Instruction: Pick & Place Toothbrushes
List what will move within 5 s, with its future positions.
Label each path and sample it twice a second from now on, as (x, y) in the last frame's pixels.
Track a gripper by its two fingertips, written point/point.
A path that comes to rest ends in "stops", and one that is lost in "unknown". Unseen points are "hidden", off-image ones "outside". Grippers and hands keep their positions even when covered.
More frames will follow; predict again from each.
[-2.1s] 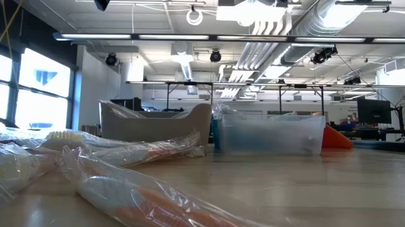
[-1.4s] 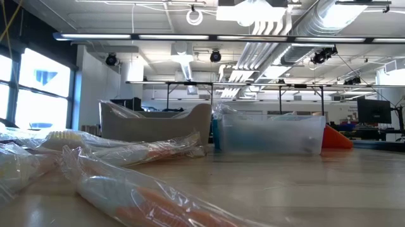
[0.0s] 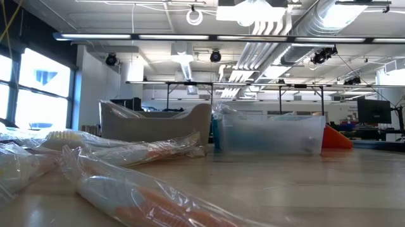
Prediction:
wrapped orange and white toothbrush: hidden hidden hidden hidden hidden (189, 19) (176, 58) (177, 85) (170, 104) (158, 115) (148, 117)
robot's left gripper: outside outside outside outside outside outside (173, 36)/(174, 35) (177, 70)/(178, 69) (178, 83)/(179, 82) (150, 103)/(160, 98) (151, 100)/(161, 94)

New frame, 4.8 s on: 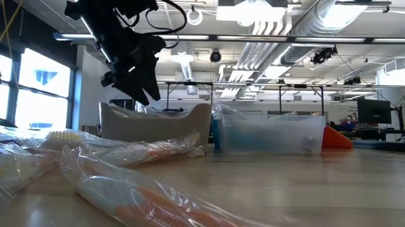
robot's left gripper: (149, 104)/(159, 99) (159, 79)/(169, 70) (170, 44)/(175, 36) (135, 43)/(137, 41) (109, 50)/(109, 50) (88, 49)/(88, 49) (52, 44)/(52, 44) (28, 71)/(31, 70) (21, 105)/(39, 104) (21, 129)/(37, 130) outside/(18, 161)

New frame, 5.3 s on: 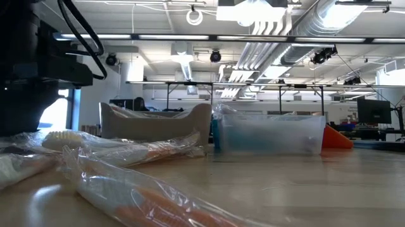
robot's left gripper: outside/(17, 161) (35, 125)/(49, 122) (31, 114)/(33, 113) (32, 136)/(32, 136) (20, 149)/(20, 149) (13, 146)/(13, 146) (47, 148)/(47, 148) (29, 161)/(29, 161) (30, 146)/(30, 146) (20, 143)/(20, 143) (21, 143)/(21, 143)

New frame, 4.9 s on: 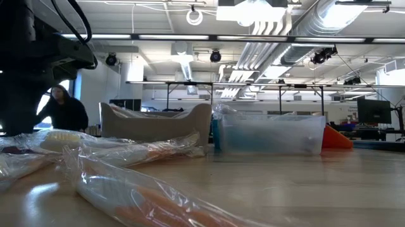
robot's left gripper: (21, 143)/(21, 143) (18, 144)/(18, 144) (10, 155)/(10, 155) (11, 151)/(11, 151) outside outside outside outside/(11, 134) outside/(9, 153) (0, 157)/(6, 158) outside

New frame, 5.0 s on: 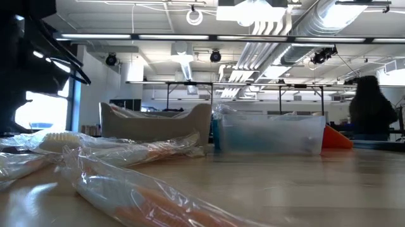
wrapped orange and white toothbrush: (15, 141) (27, 99) (49, 60) (95, 43) (145, 64) (158, 83) (165, 96) (158, 113) (156, 117) stops
robot's left gripper: outside (10, 107)/(10, 107) (45, 48)/(45, 47) (120, 35)/(120, 35) (153, 63)/(154, 62) (170, 79)/(171, 78) (172, 95)/(172, 95) (159, 109)/(163, 108) (170, 91)/(176, 86) (166, 46)/(169, 41) (147, 9)/(147, 9)

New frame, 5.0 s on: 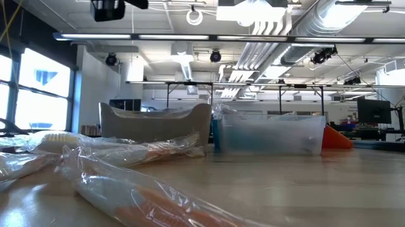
wrapped black toothbrush: (27, 147) (27, 147) (27, 147) (27, 147) (27, 147) (27, 147) (27, 147) (27, 147) (27, 146) (37, 110) (47, 73)
robot's left gripper: (147, 9)/(147, 9) (77, 4)/(77, 4) (0, 33)/(0, 33) outside/(3, 59) outside/(12, 99) outside outside outside outside outside (7, 60)/(7, 60)

